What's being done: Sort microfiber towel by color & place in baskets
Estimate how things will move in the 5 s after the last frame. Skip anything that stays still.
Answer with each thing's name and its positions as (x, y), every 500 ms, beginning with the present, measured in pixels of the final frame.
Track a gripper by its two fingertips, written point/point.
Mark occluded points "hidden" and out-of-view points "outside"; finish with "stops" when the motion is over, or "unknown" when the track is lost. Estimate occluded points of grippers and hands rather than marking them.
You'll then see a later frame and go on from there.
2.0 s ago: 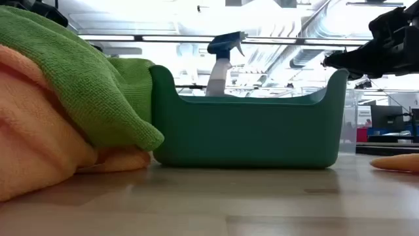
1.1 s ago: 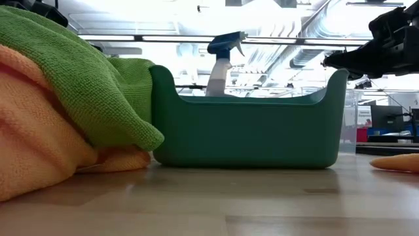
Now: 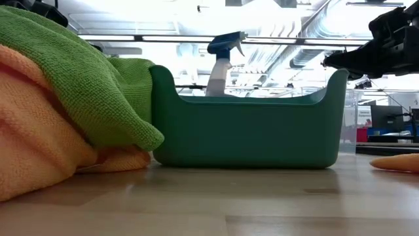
small orange microfiber towel: hidden hidden hidden hidden hidden hidden (192, 72) (116, 56) hidden hidden hidden
robot's left gripper: (102, 51)/(102, 51) (108, 9)/(108, 9) (169, 33)/(170, 32) (194, 98)/(201, 88) (204, 114)/(211, 108) (206, 127)/(212, 125) (188, 41)/(188, 41) (121, 34)/(121, 34) (123, 80)/(124, 80) (127, 51)/(133, 45) (88, 27)/(68, 2)

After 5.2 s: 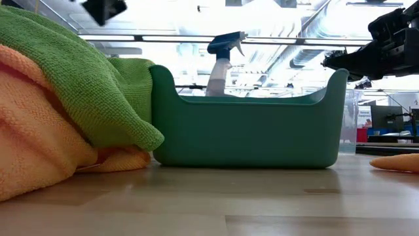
green microfiber towel: (86, 77) (86, 77) (88, 74) (187, 36) (260, 14) (236, 60) (244, 90) (245, 96) stops
robot's left gripper: (104, 26)/(79, 4) (106, 72)/(78, 50) (98, 34)/(95, 32) outside outside outside (236, 59)/(236, 59) (224, 64)/(225, 52) outside outside outside
robot's right gripper: (325, 64)/(325, 64) (325, 64)/(325, 64) (325, 64)/(325, 64) (325, 64)/(325, 64) (325, 64)/(325, 64) (325, 64)/(325, 64) (325, 64)/(325, 64) (325, 65)/(325, 65) (325, 65)/(325, 65) (325, 65)/(325, 65) (338, 4)/(337, 6)

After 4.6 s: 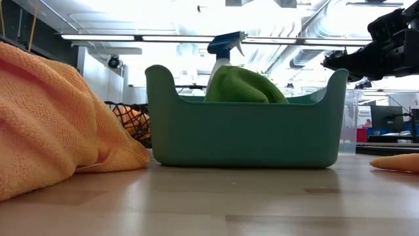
robot's right gripper: (325, 65)/(325, 65) outside outside outside/(388, 6) outside outside outside outside outside outside outside

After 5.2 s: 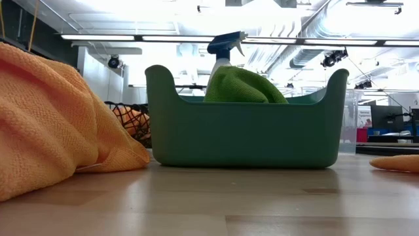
pink microfiber towel: hidden hidden hidden (240, 9) (279, 35) (294, 75) (295, 114) hidden (323, 128) (324, 128) (326, 128)
robot's left gripper: outside outside outside outside outside outside outside outside outside outside (143, 35)/(139, 8)
robot's right gripper: outside outside outside outside outside (290, 56)/(290, 56) (293, 90)/(293, 91) (293, 67)/(306, 76) (329, 20)/(338, 47) (416, 3)/outside outside/(418, 52)

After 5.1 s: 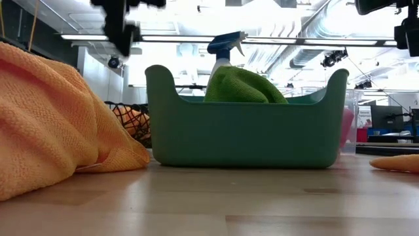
large orange microfiber towel: (54, 123) (54, 123) (55, 123) (70, 123) (71, 127) (72, 127) (72, 124) (100, 63) (124, 34) (131, 62) (127, 93)
pink towel with white tag: hidden hidden hidden (41, 66) (40, 73) (42, 70) (41, 70) (57, 96) (69, 113) stops
robot's left gripper: (125, 59)/(120, 34) (92, 106)/(100, 88) (89, 93)/(89, 91) (113, 58)/(113, 55) (106, 83)/(105, 75) (125, 86)/(125, 72) (117, 80)/(117, 75) outside outside (130, 15)/(130, 15) (134, 68)/(134, 68)
robot's right gripper: outside/(418, 54) (412, 14)/(404, 58) (398, 22)/(390, 61) (391, 26)/(388, 63) (377, 30)/(376, 64) (370, 31)/(374, 64) (367, 32)/(371, 64) (367, 33)/(372, 65) (366, 34)/(373, 65) (360, 35)/(368, 65) (353, 36)/(364, 66)

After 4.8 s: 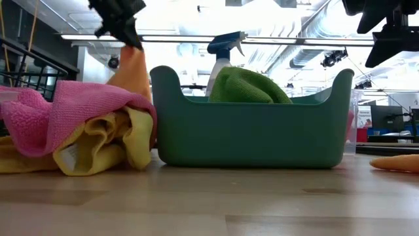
large orange microfiber towel: (130, 85) (122, 104) hidden hidden hidden hidden hidden hidden hidden hidden hidden
yellow microfiber towel: hidden hidden hidden hidden hidden hidden hidden hidden (181, 69) (130, 58) (45, 40)
robot's left gripper: (141, 50)/(141, 50) (124, 79)/(124, 79) (109, 98)/(114, 98) (141, 51)/(149, 43) (143, 49)/(151, 41) (179, 87)/(179, 84) (199, 125)/(198, 130) (197, 135)/(196, 138) (189, 74)/(189, 74) outside outside
robot's right gripper: (360, 35)/(368, 65) (348, 38)/(362, 66) (334, 45)/(351, 71) (332, 38)/(344, 64) (326, 30)/(337, 57) (312, 19)/(324, 48) (304, 18)/(318, 46) stops

